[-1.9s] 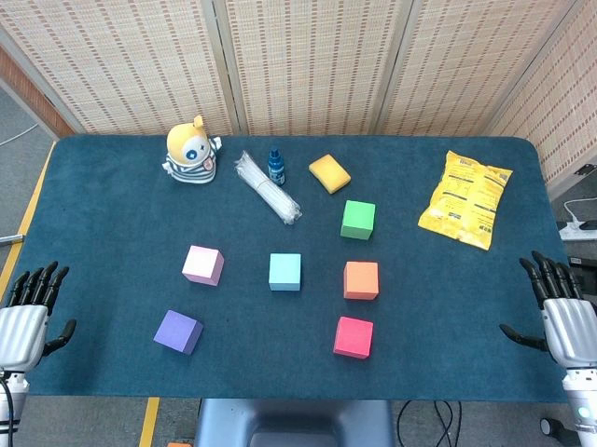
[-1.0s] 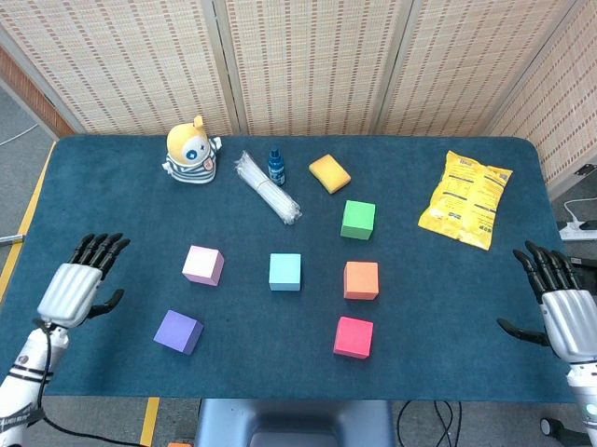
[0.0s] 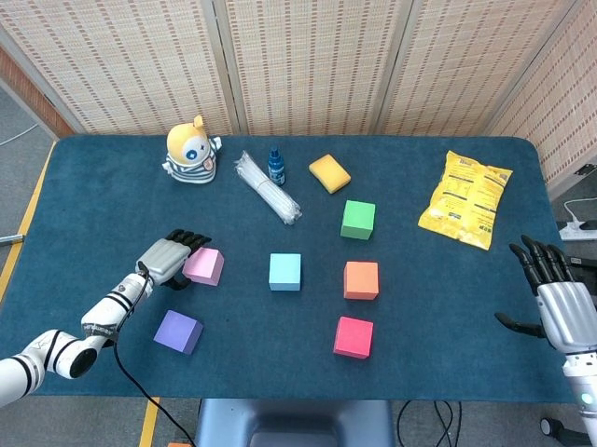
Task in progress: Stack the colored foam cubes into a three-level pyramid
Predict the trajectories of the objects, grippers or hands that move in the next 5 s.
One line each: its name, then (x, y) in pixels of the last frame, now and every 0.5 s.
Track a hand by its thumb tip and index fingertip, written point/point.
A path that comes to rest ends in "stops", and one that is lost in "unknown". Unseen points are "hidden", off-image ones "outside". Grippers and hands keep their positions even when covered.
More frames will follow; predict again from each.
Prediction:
light pink foam cube: (203, 265) (218, 266) (236, 269) (248, 271) (254, 271) stops
left robot hand: (189, 280)/(210, 239) (205, 279)/(221, 244) (225, 281)/(238, 247) (240, 285)/(250, 247) (248, 285)/(257, 246) (251, 284)/(261, 246) (252, 286)/(264, 244) (238, 284)/(250, 239) (209, 276)/(218, 228) (189, 277)/(199, 226) (185, 277)/(194, 226)
right robot hand: (496, 315)/(510, 245) (498, 315)/(513, 246) (503, 317)/(519, 247) (507, 318)/(525, 249) (510, 318)/(529, 249) (510, 318)/(530, 250) (512, 318)/(531, 250) (492, 316)/(506, 249) (445, 311)/(446, 247) (390, 307)/(384, 251) (369, 299)/(364, 252)

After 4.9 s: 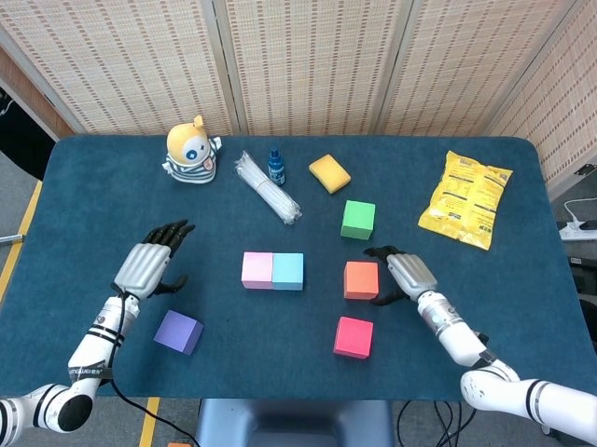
orange foam cube: (361, 280) (357, 277) (337, 270) (322, 271) (318, 271) (315, 272) stops
left robot hand: (186, 277)/(194, 226) (184, 277)/(192, 226) (182, 275)/(189, 224) (180, 276)/(187, 225) (180, 277)/(187, 227) (181, 278)/(187, 227) (181, 279)/(188, 228) (182, 280)/(190, 230) (183, 278)/(192, 229) (182, 272)/(191, 222) (156, 304)/(177, 257)
right robot hand: (371, 301)/(365, 251) (361, 293)/(360, 256) (340, 284)/(338, 248) (326, 285)/(323, 250) (323, 285)/(320, 249) (319, 285)/(316, 250) (316, 286)/(314, 251) (316, 289)/(311, 243) (318, 291)/(309, 235) (357, 278)/(351, 213) (417, 284)/(419, 214)

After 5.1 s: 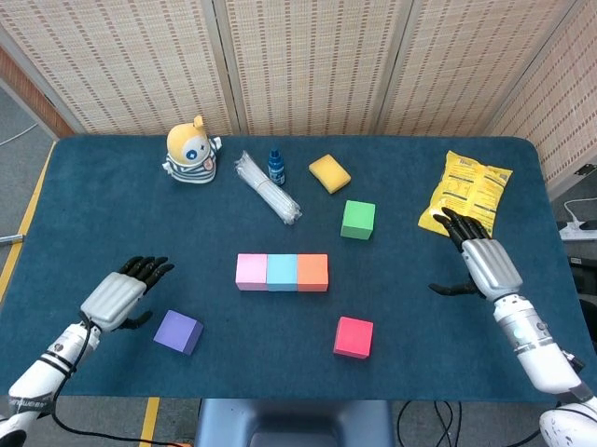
purple foam cube: (178, 332) (178, 332) (178, 332) (184, 326) (197, 267) (243, 254) (257, 255) (262, 259) stops
left robot hand: (150, 313)/(173, 266) (149, 346)/(177, 301) (162, 348)/(190, 306) (174, 342)/(193, 306) (190, 285)/(201, 245) (239, 271)/(250, 232) (255, 272)/(265, 233) (260, 275)/(270, 230) (258, 279)/(271, 233) (250, 277)/(266, 231) (258, 277)/(271, 238)
right robot hand: (430, 286)/(434, 216) (431, 288)/(436, 219) (435, 290)/(441, 221) (437, 290)/(445, 221) (443, 286)/(452, 216) (451, 287)/(463, 217) (454, 289)/(465, 219) (455, 290)/(467, 220) stops

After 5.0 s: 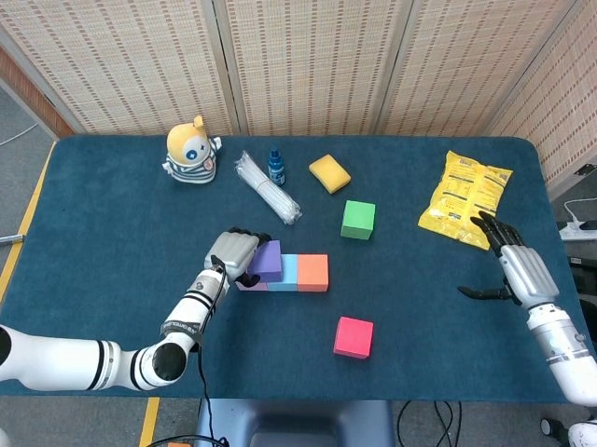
green foam cube: (358, 220) (358, 220) (358, 220) (358, 220) (358, 220) (358, 220) (358, 220) (358, 220) (358, 220) (356, 216) (343, 232)
left robot hand: (258, 277)/(271, 238) (260, 277)/(272, 238) (260, 278)/(273, 239) (259, 279)/(273, 240) (259, 280)/(274, 238) (249, 279)/(266, 232) (218, 271)/(230, 220) (180, 271)/(187, 221) (162, 273)/(165, 224) (150, 275)/(150, 225) (137, 281)/(139, 231)
right robot hand: (459, 288)/(471, 219) (459, 288)/(471, 219) (459, 288)/(471, 219) (458, 288)/(470, 219) (458, 288)/(470, 219) (454, 284)/(466, 216) (431, 266)/(439, 203) (394, 245)/(396, 192) (370, 237)/(371, 194) (360, 231)/(365, 195) (350, 248)/(352, 210)

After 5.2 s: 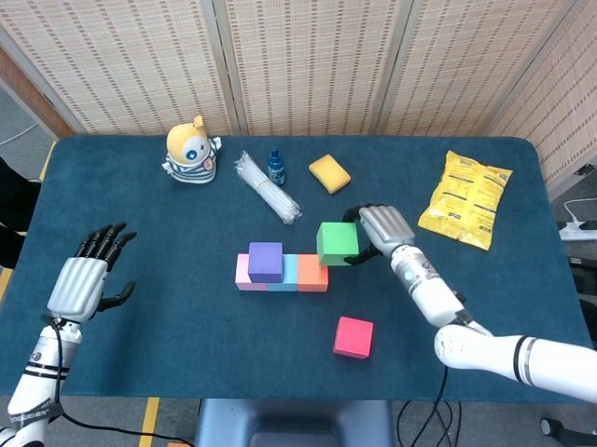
green foam cube: (337, 243) (315, 259) (301, 258) (302, 260) (300, 262) stops
left robot hand: (132, 283)/(135, 234) (135, 292)/(138, 244) (133, 296)/(134, 247) (134, 296)/(136, 247) (133, 297)/(135, 249) stops
right robot hand: (345, 260)/(344, 220) (323, 275)/(321, 234) (309, 274)/(307, 234) (310, 276)/(308, 236) (307, 277)/(306, 238) (306, 277)/(305, 238) (307, 277)/(307, 239) (304, 278)/(305, 239) (303, 278)/(304, 239) (303, 276)/(302, 237) (304, 277)/(301, 229)

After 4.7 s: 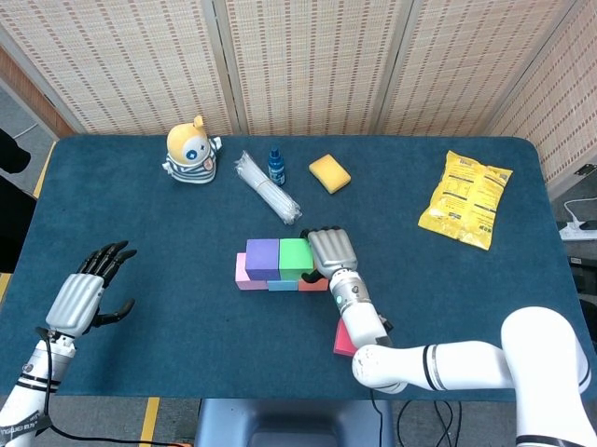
red foam cube: (354, 337) (354, 337) (354, 337) (354, 337) (354, 337) (354, 337) (354, 337) (354, 336) (355, 333) (351, 316) (327, 283)
left robot hand: (133, 300)/(135, 251) (136, 301)/(139, 251) (138, 300)/(141, 251) (138, 300)/(142, 251) (129, 295)/(127, 246) (123, 293)/(119, 243) (123, 296)/(119, 247) (123, 297)/(119, 248) (124, 297)/(121, 248) (126, 299)/(124, 250) (130, 302)/(130, 252)
right robot hand: (303, 276)/(301, 236) (305, 278)/(300, 224) (306, 280)/(300, 225) (307, 287)/(299, 228) (327, 277)/(321, 210) (378, 319)/(366, 250) (370, 346)/(356, 282) (361, 359)/(347, 299) (359, 352)/(348, 300) (357, 336)/(349, 293) (335, 304)/(326, 256)

